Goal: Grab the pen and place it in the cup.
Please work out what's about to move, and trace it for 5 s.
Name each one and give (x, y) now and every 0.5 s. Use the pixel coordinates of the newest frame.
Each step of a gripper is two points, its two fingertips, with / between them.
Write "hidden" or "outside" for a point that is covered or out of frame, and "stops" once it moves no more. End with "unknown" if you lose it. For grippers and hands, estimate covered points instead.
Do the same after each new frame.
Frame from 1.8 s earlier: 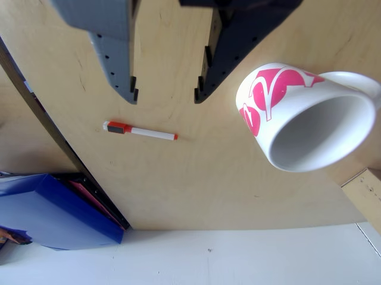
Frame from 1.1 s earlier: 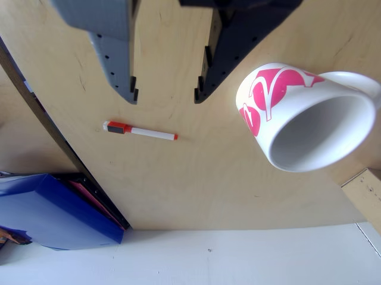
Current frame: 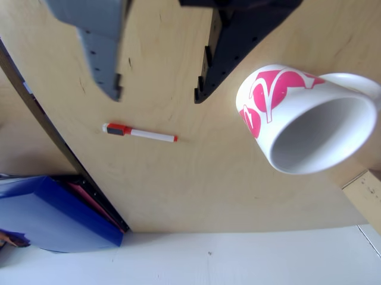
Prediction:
red and white marker pen: (139, 133) (138, 117) (136, 97) (136, 82) (140, 76) (122, 90) (83, 88) (65, 68) (109, 69) (152, 88) (158, 120)
grey and black robot gripper: (118, 101)/(197, 103) (97, 97)/(197, 103) (92, 96)/(197, 103) (89, 95)/(197, 103) (90, 95)/(197, 103) (90, 96)/(197, 103) (103, 98)/(197, 103) (112, 100)/(197, 103) stops

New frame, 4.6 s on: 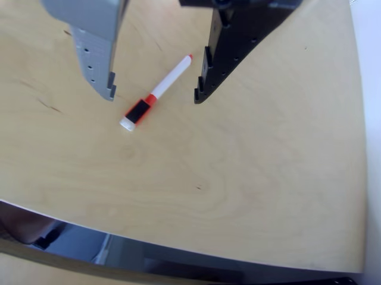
red and white marker pen: (157, 93) (158, 127) (135, 150) (122, 154) (122, 151) (191, 189) (191, 183) (190, 149) (188, 116) (188, 112) (188, 108)
grey and black robot gripper: (112, 100)/(197, 103) (112, 100)/(197, 103) (112, 100)/(197, 103) (112, 100)/(197, 103) (135, 103)/(197, 103) (180, 103)/(197, 103) stops

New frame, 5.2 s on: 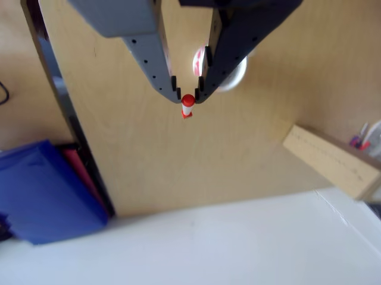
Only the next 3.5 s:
red and white marker pen: (188, 107) (188, 106) (188, 105) (188, 105) (188, 108) (182, 115) (174, 123) (168, 129)
grey and black robot gripper: (180, 103)/(197, 103) (180, 103)/(197, 103) (180, 103)/(197, 103) (180, 103)/(197, 103) (180, 103)/(197, 103) (166, 103)/(197, 103) (149, 104)/(197, 103) (135, 104)/(197, 103)

